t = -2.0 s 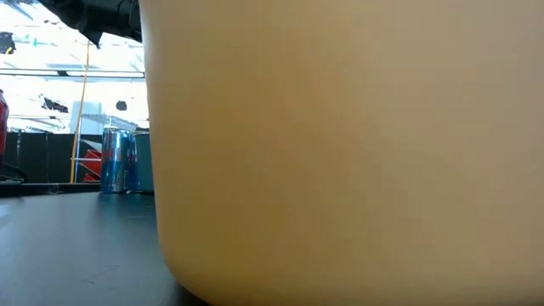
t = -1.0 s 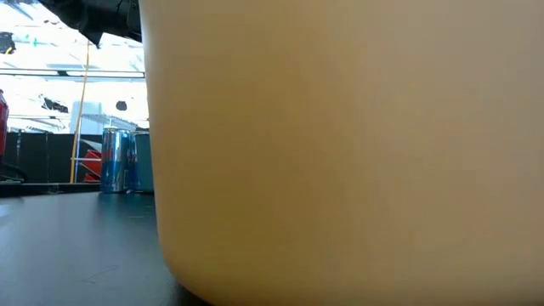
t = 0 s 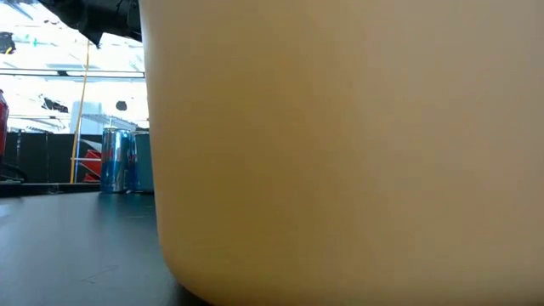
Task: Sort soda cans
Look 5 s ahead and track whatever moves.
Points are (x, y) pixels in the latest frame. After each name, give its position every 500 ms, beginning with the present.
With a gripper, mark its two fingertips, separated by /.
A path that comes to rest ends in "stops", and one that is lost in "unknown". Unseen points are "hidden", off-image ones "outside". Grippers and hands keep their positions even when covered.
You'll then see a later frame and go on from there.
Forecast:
yellow plastic bin: (348, 149) (348, 149) (376, 146) (384, 146) (390, 146) stops
left gripper: (238, 53)/(236, 49) (238, 53)/(236, 49) (238, 50)/(236, 47) (238, 52)/(236, 48) (235, 54)/(235, 50) (231, 63)/(231, 59) (210, 69)/(211, 65) (173, 69)/(170, 54) (145, 79)/(134, 53) (136, 52)/(115, 19) (135, 49)/(115, 24)

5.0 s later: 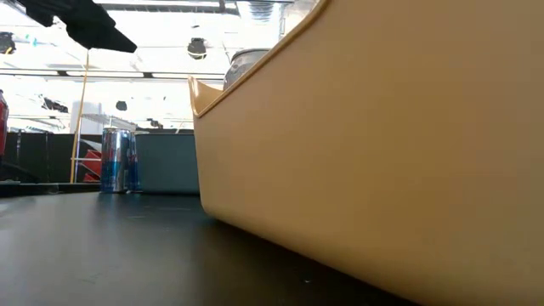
left gripper: (135, 49)/(115, 24) (145, 61)/(137, 45) (151, 71)/(151, 59) (152, 77)/(152, 65) (154, 79)/(156, 67) (152, 82)/(154, 69) (137, 69)/(135, 50) (44, 39)/(44, 19) outside outside outside

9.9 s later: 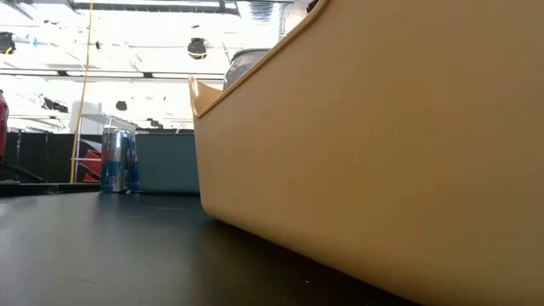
silver-topped soda can: (258, 128) (258, 128) hidden hidden hidden (248, 133) (248, 133) (248, 133) (248, 133) (250, 133) (254, 134)
blue and silver soda can: hidden hidden (213, 14) (222, 22) (232, 54) (250, 114) hidden hidden hidden hidden hidden
left gripper: outside outside outside outside (221, 35)/(260, 29) (220, 63)/(256, 53) outside (183, 18)/(185, 14) (181, 63)/(184, 57) (191, 99)/(195, 93) (209, 110)/(216, 105)

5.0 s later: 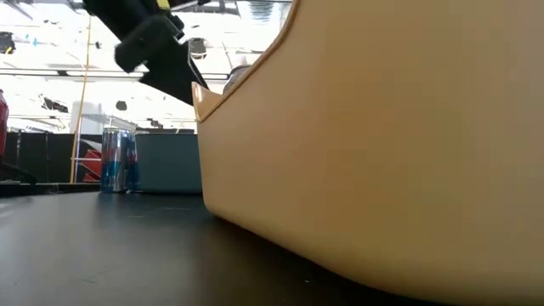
yellow plastic bin: (388, 145) (388, 145) (388, 145) (387, 144) (382, 137) (376, 130) (359, 125) (326, 123) (293, 120) (280, 119) (290, 119)
left gripper: (209, 110)/(216, 105) (213, 101)/(219, 96) (194, 51)/(199, 46) (161, 41)/(166, 36) (153, 52)/(161, 48) (144, 64)/(156, 61) (138, 72)/(152, 69) (135, 74)/(149, 71) (133, 75)/(146, 72) stops
right gripper: outside outside (315, 65)/(354, 65) (302, 74)/(340, 74) (305, 83)/(338, 83) (308, 92)/(337, 92) (303, 98)/(329, 98) (286, 100)/(312, 100) (269, 101)/(295, 101) (263, 100)/(288, 100) (266, 93)/(292, 93)

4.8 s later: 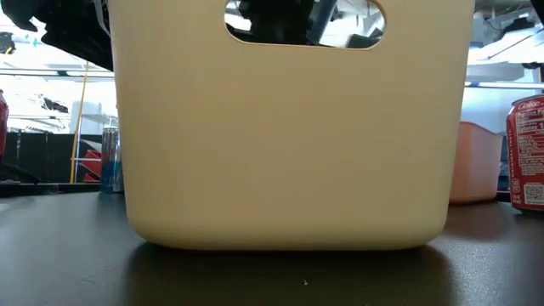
yellow plastic bin: (291, 119) (288, 119) (283, 119) (278, 119) stops
blue soda can: hidden hidden hidden hidden hidden hidden hidden (220, 2) (224, 1) (230, 15) (233, 32)
left gripper: (133, 77)/(145, 74) (133, 77)/(145, 74) (137, 60)/(149, 56) (142, 38)/(153, 34) outside outside outside outside outside outside outside
right gripper: (268, 98)/(293, 98) (264, 87)/(290, 87) outside outside outside outside outside outside outside outside outside

